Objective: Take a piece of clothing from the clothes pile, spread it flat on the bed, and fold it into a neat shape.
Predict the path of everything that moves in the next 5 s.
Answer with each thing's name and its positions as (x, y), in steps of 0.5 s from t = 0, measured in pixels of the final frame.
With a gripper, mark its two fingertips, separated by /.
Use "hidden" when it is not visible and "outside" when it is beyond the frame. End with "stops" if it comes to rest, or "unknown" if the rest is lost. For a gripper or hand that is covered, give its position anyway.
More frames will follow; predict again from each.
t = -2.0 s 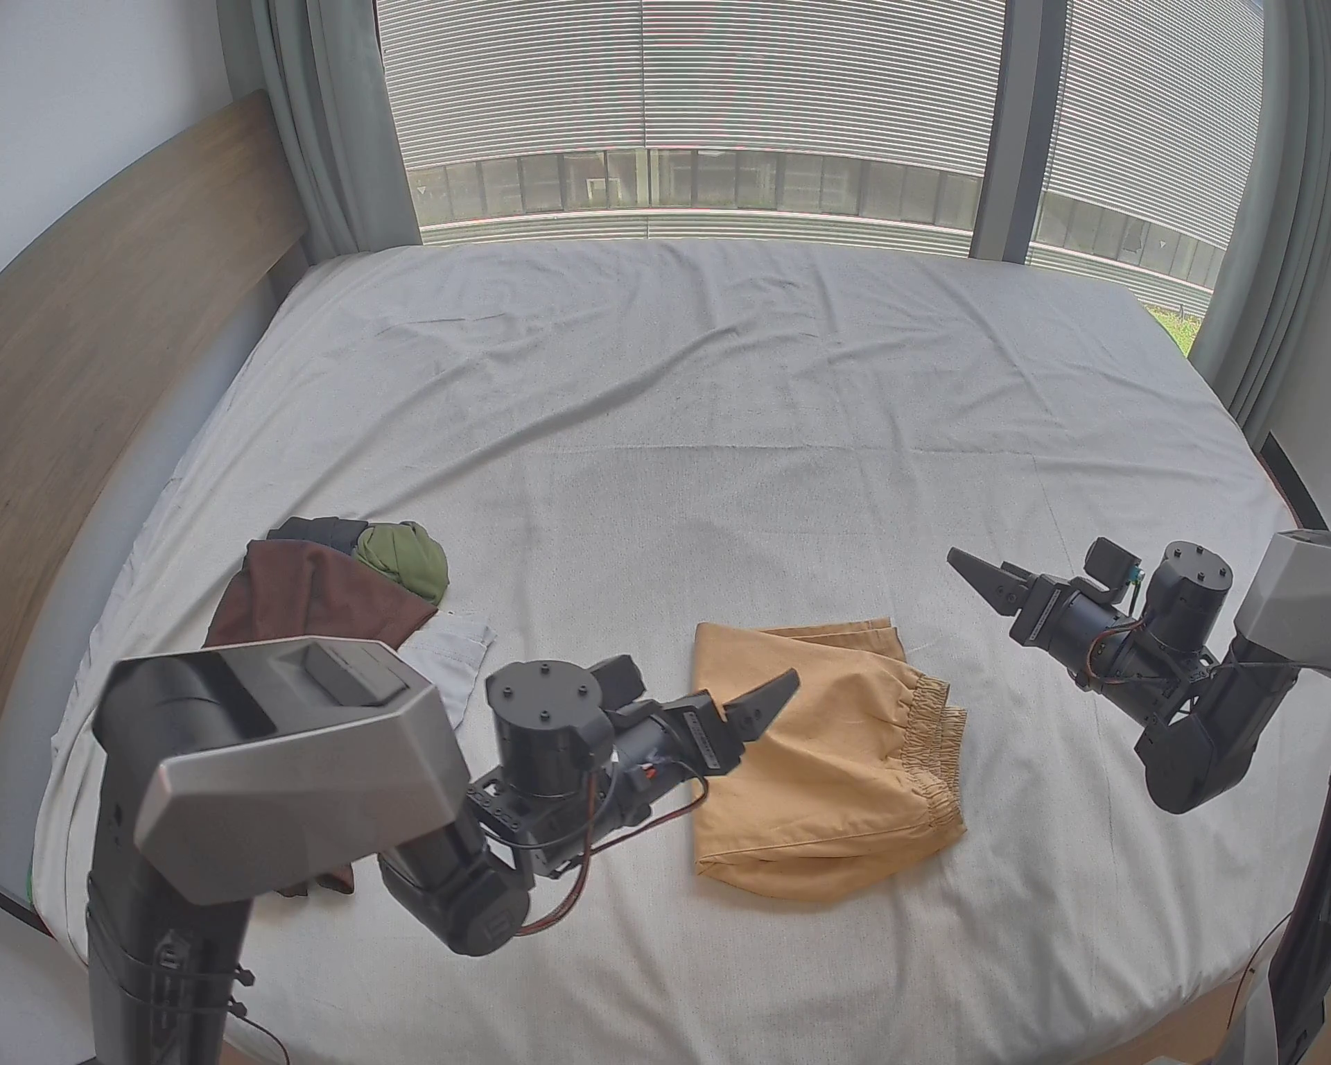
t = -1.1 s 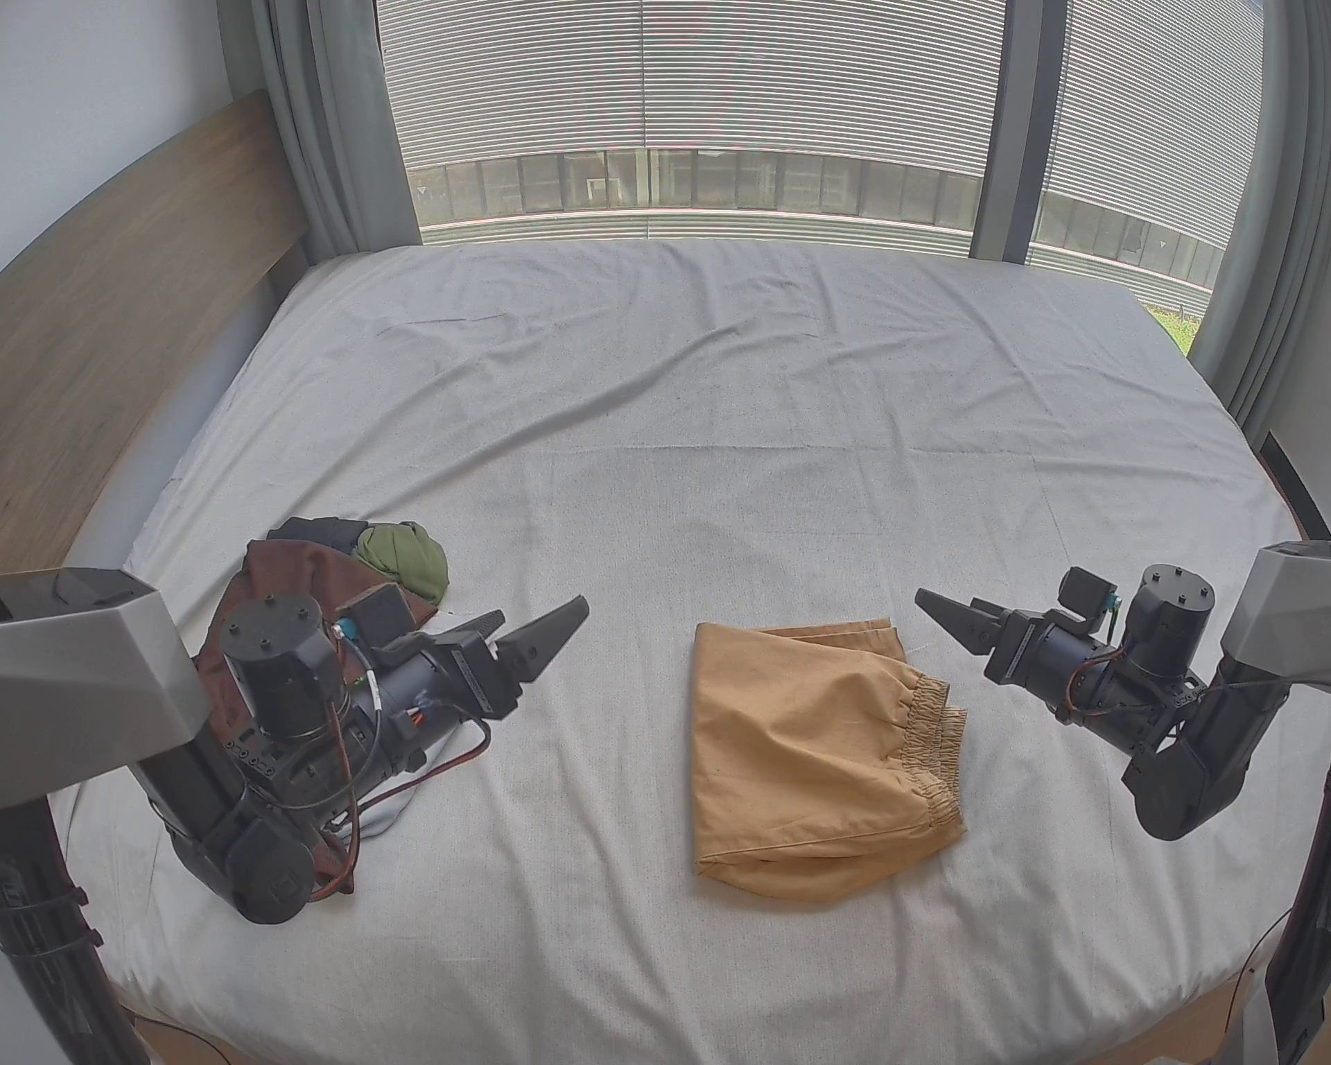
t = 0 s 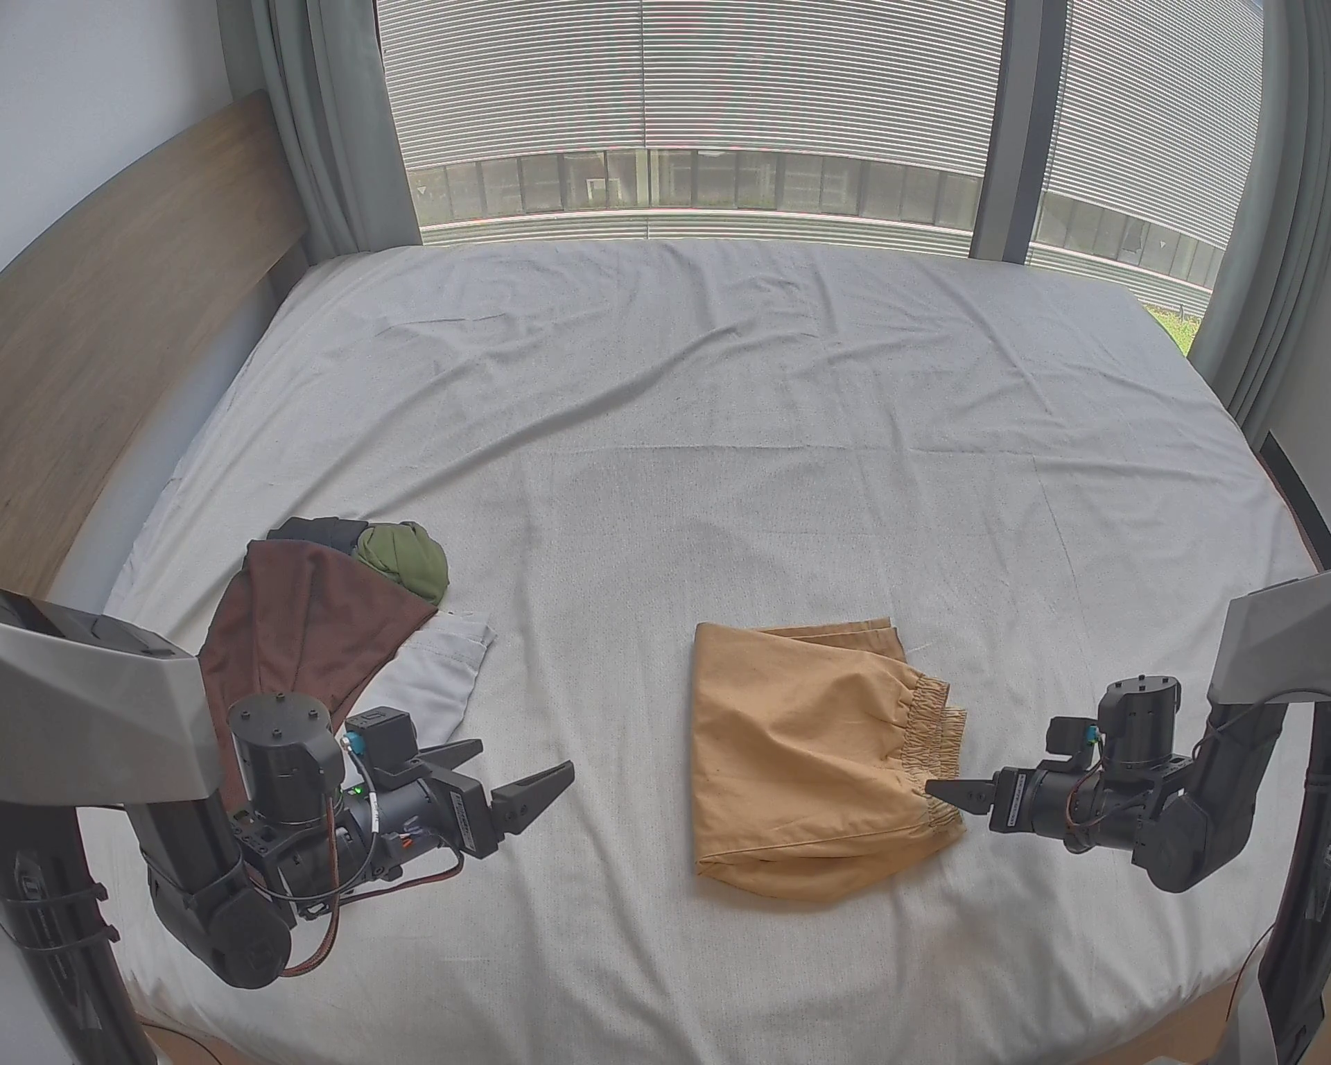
tan folded shorts: (821, 757) (821, 757) (818, 756) (816, 756) (809, 753) (794, 740) (788, 711) (774, 666) (747, 597) (713, 555) (706, 570)
robot's left gripper: (480, 742)/(567, 767) (480, 743)/(567, 767) (480, 740)/(567, 765) (481, 739)/(568, 764) (481, 738)/(568, 763) (475, 727)/(562, 752) (465, 721)/(552, 744) stops
robot's right gripper: (930, 778)/(992, 780) (906, 805)/(973, 805) (868, 785)/(932, 792) (856, 776)/(917, 791) (874, 785)/(889, 789) (850, 711)/(862, 717) (843, 660)/(854, 667) (822, 590)/(832, 597) (795, 513)/(806, 523) (757, 465)/(767, 475) (728, 423)/(739, 435)

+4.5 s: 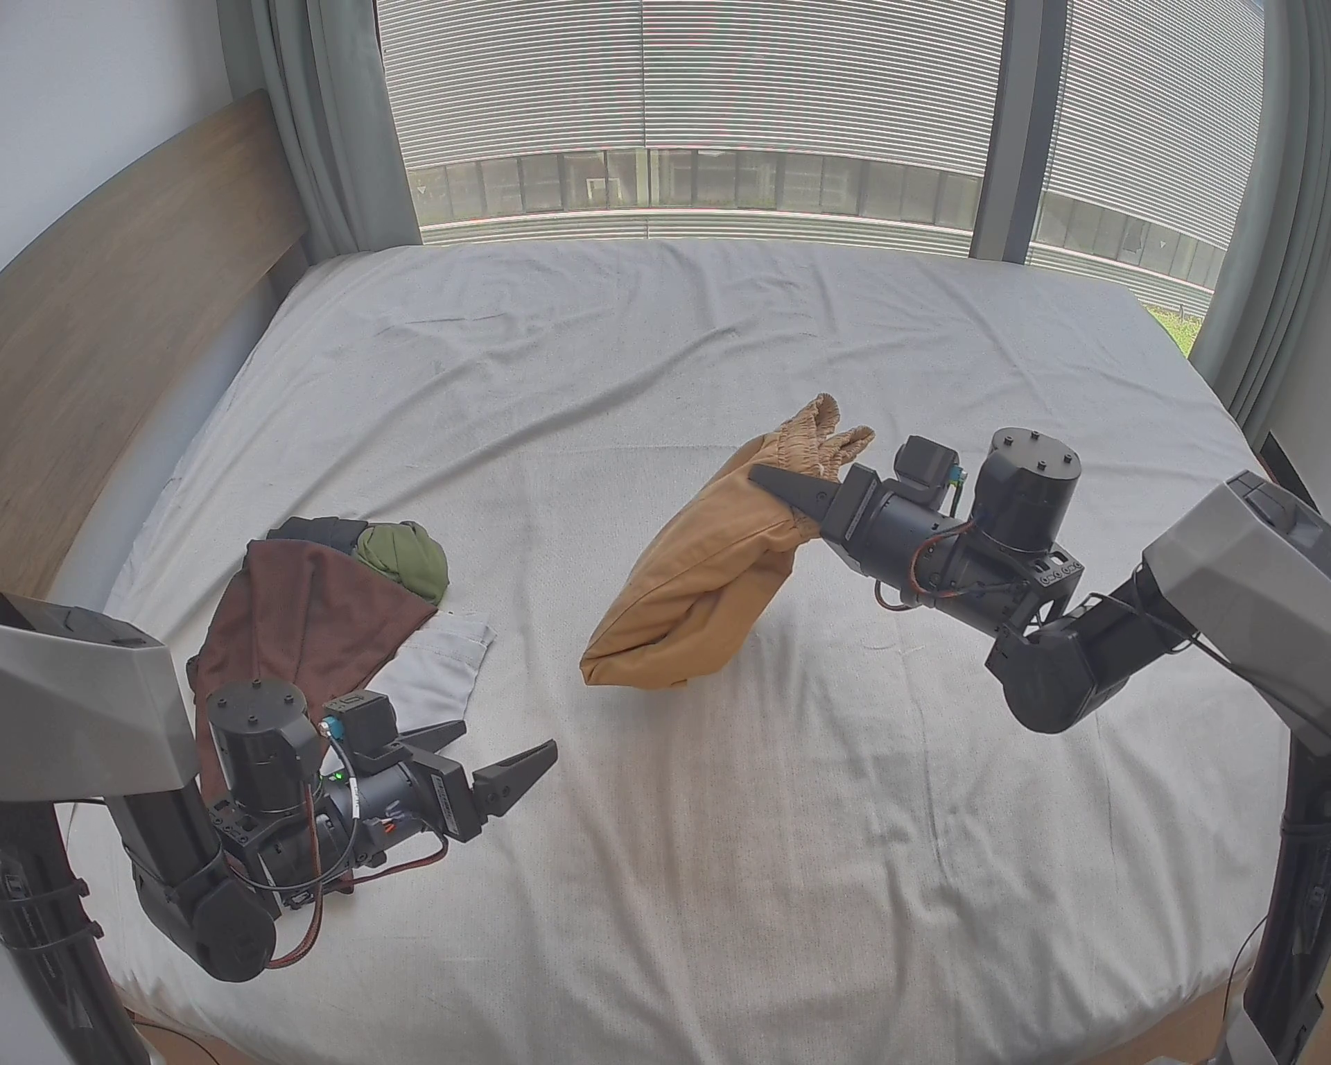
tan folded shorts: (713, 555) (706, 570) (698, 585) (702, 598) (714, 610) (726, 622) stops
robot's left gripper: (464, 724)/(550, 746) (463, 723)/(549, 746) (460, 721)/(545, 743) (459, 718)/(545, 740) (459, 717)/(545, 740) (458, 712)/(544, 734) (455, 706)/(541, 728) (448, 703)/(533, 724) (448, 699)/(533, 719) (426, 610)/(509, 628) (258, 565)/(338, 601)
robot's right gripper: (757, 465)/(767, 475) (728, 423)/(739, 435) (709, 483)/(720, 492) (787, 575)/(799, 583) (791, 609)/(812, 620) (838, 566)/(890, 591) (773, 559)/(831, 577) (736, 647)/(797, 659) (741, 642)/(803, 653) (861, 514)/(922, 526) (1157, 497)/(1189, 494)

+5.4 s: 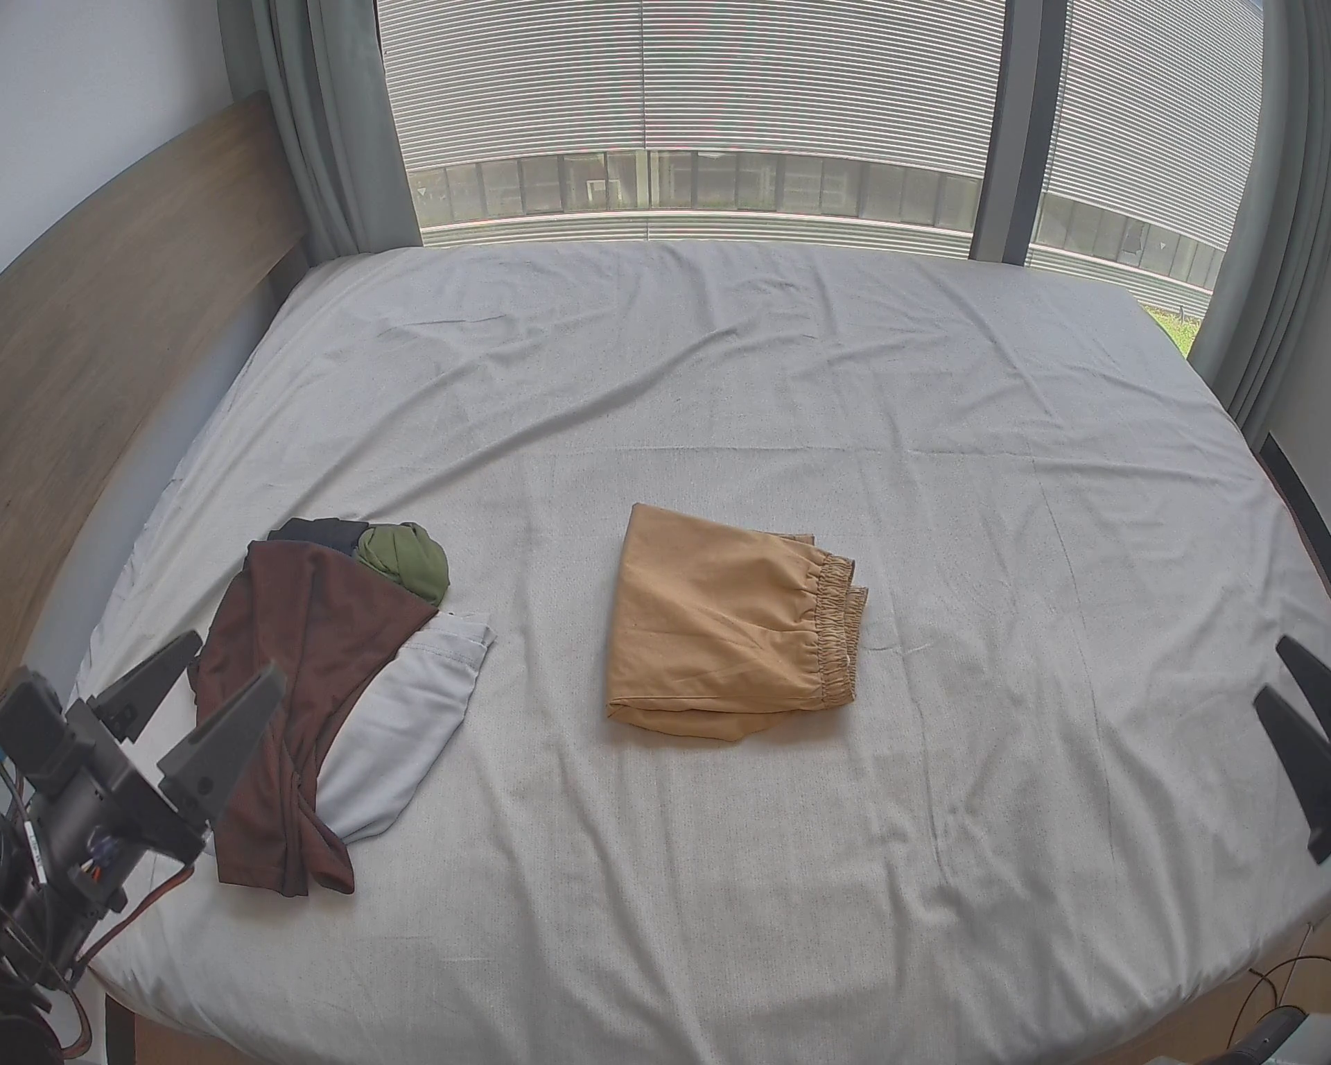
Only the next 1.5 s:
robot's left gripper: (195, 633)/(272, 668) (121, 788)/(185, 855) (67, 866)/(143, 923) (49, 887)/(138, 929)
robot's right gripper: (1269, 678)/(1288, 631) (1264, 891)/(1298, 812) (1283, 858)/outside (1276, 867)/outside

